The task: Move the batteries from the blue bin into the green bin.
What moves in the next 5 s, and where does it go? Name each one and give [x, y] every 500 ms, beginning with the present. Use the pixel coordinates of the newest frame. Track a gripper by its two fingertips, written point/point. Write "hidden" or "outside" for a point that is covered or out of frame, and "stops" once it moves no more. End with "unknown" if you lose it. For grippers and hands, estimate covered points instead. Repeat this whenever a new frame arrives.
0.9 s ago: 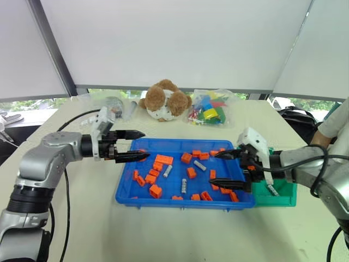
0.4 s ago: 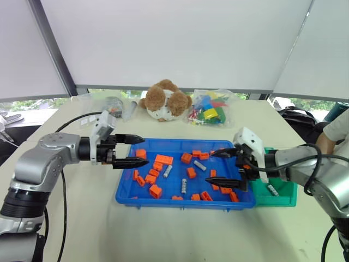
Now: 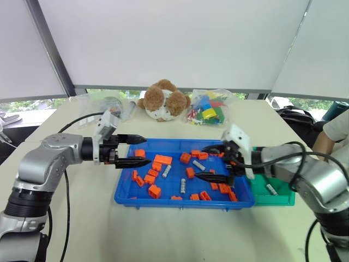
silver battery: [167, 171] [167, 171] [166, 171] [165, 172] [177, 162] [242, 145] [262, 176] [262, 176] hidden [262, 176] [262, 176]
right gripper: [201, 150]/[194, 175] [174, 161]/[166, 182] [164, 163]/[157, 181] [164, 163]/[155, 182] [177, 157]/[170, 169] [246, 136]/[233, 145] [258, 152]/[242, 168] [218, 150]/[208, 171] [195, 164]/[191, 186] [181, 174]/[181, 196] [183, 173]/[182, 193]

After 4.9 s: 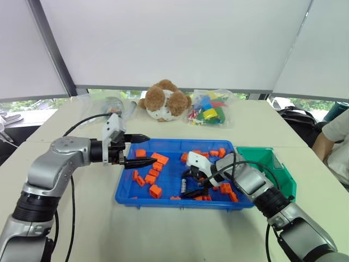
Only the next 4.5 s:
silver battery: [184, 186] [189, 172] [241, 173] [264, 177] hidden hidden hidden hidden hidden [263, 178]
silver battery: hidden hidden [200, 165] [200, 165] [200, 165] [200, 165] [200, 165] [200, 165] [229, 166] [266, 181]
left gripper: [150, 138]/[157, 159] [150, 138]/[158, 159] [153, 138]/[161, 159] [156, 138]/[162, 159] [155, 137]/[162, 158] [155, 136]/[162, 158] [155, 135]/[162, 157] [155, 135]/[162, 157] [156, 136]/[163, 158] [157, 138]/[164, 159]
right gripper: [182, 176]/[181, 196] [190, 164]/[186, 179] [244, 160]/[233, 176] [244, 143]/[232, 160] [218, 144]/[209, 159] [209, 152]/[202, 166] [205, 155]/[198, 168] [203, 158]/[196, 168] [233, 159]/[225, 168] [273, 158]/[260, 174]

